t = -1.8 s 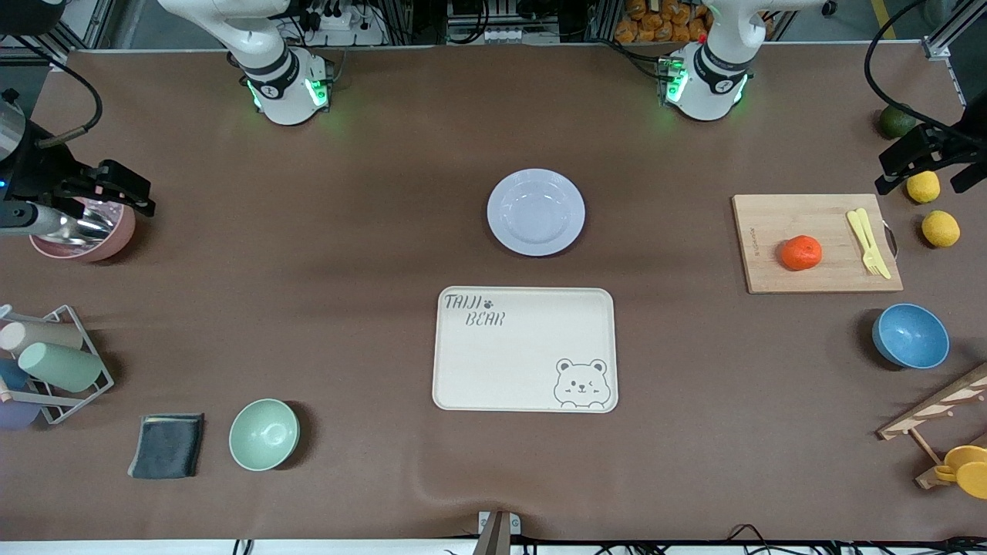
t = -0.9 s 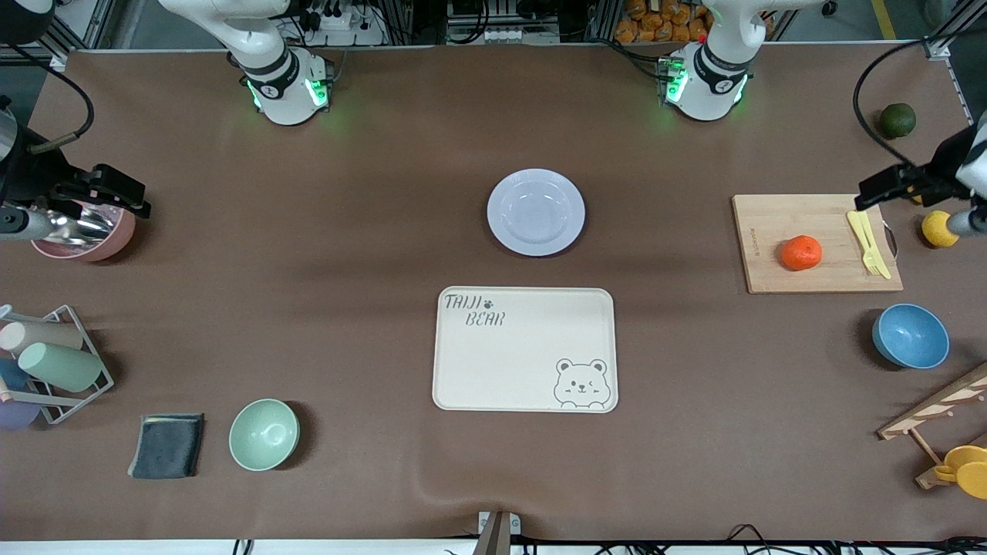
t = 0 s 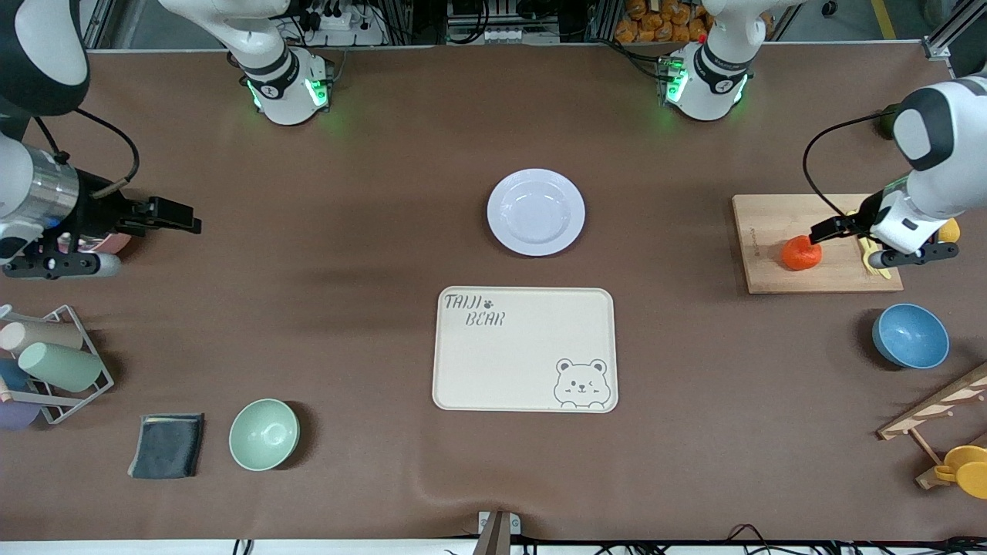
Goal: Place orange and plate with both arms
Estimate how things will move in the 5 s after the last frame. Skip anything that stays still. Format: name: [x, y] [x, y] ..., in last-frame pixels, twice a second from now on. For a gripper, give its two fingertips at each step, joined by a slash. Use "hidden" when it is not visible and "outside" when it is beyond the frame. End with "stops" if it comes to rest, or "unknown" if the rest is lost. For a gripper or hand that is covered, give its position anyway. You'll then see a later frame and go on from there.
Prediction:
orange: [800, 253] [800, 253] [800, 253] [800, 253] [795, 259] [770, 263] [684, 254] [593, 231] [544, 215] hidden [535, 211]
robot's left gripper: [813, 241]/[855, 234] [800, 248]/[840, 242] [796, 250]/[835, 244] [787, 255]/[825, 249] [788, 258]/[817, 253] [760, 265]/[790, 262] [671, 258]/[701, 251] [579, 234]/[608, 224] [527, 221]/[553, 209] [521, 215]/[546, 202] [529, 249]/[563, 230]
robot's right gripper: [147, 230]/[198, 227] [183, 229]/[228, 225] [220, 233]/[254, 233] [256, 237]/[284, 239] [283, 236]/[305, 238] [297, 237]/[316, 238] [324, 238]/[335, 236] [355, 237]/[365, 233] [383, 229]/[395, 222] [406, 225]/[417, 218] [430, 224]/[442, 217]

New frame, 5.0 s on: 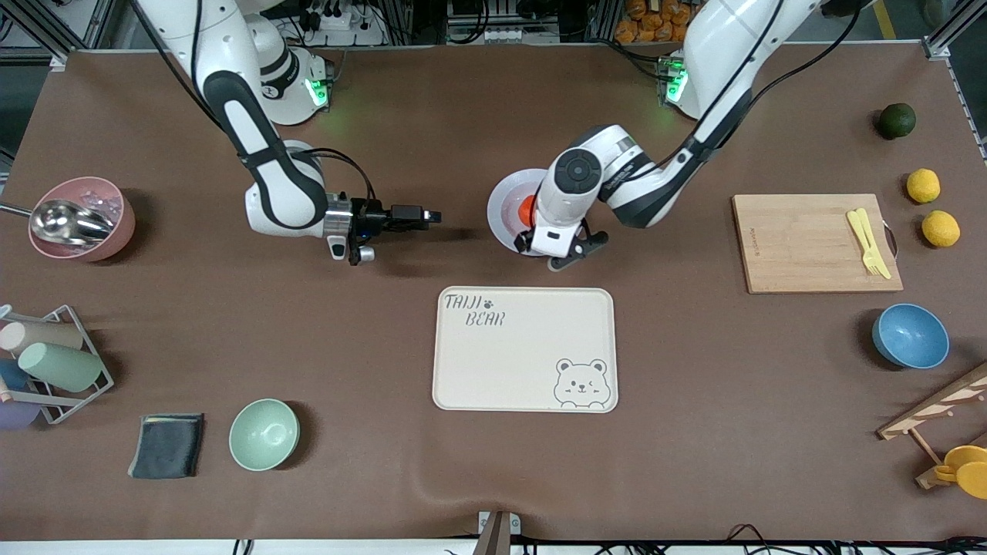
orange: [535, 211] [535, 211] [535, 211] [535, 211] [535, 211] [536, 211] [549, 223] [563, 230] [556, 270] [537, 321] [526, 354]
white plate: [535, 211] [535, 211] [535, 211] [535, 211] [535, 211] [538, 211] [542, 215] [554, 217] [551, 254] [534, 304] [524, 338]
robot's left gripper: [527, 246]/[561, 227] [593, 285]/[632, 258] [696, 311]/[742, 285] [760, 288]/[812, 267] [790, 254]/[846, 235] [792, 246]/[850, 227] [801, 241]/[861, 224] [837, 227]/[901, 216] [826, 224]/[891, 215] [821, 222]/[886, 214] [819, 217]/[884, 209]
robot's right gripper: [428, 224]/[440, 217] [452, 217]/[465, 211] [467, 217]/[479, 210] [484, 214]/[496, 208] [489, 220]/[499, 215] [501, 215]/[509, 211] [507, 215]/[508, 214] [518, 219]/[519, 218] [515, 243]/[516, 243] [489, 311]/[490, 311] [487, 326]/[488, 327]

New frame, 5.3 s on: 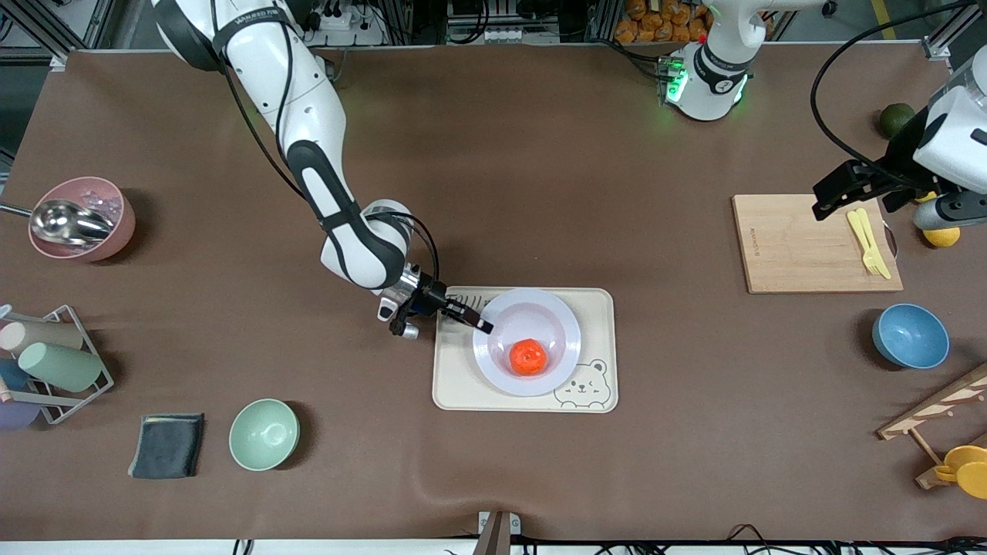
robot's right gripper: [490, 329]/[492, 329] [484, 331]/[490, 332] [480, 328]/[490, 330] [472, 327]/[484, 333] [466, 319]/[480, 329] [429, 307]/[451, 319] [366, 299]/[394, 314] [283, 290]/[316, 303] [208, 272]/[246, 283] [141, 264]/[187, 265] [102, 231]/[155, 231]

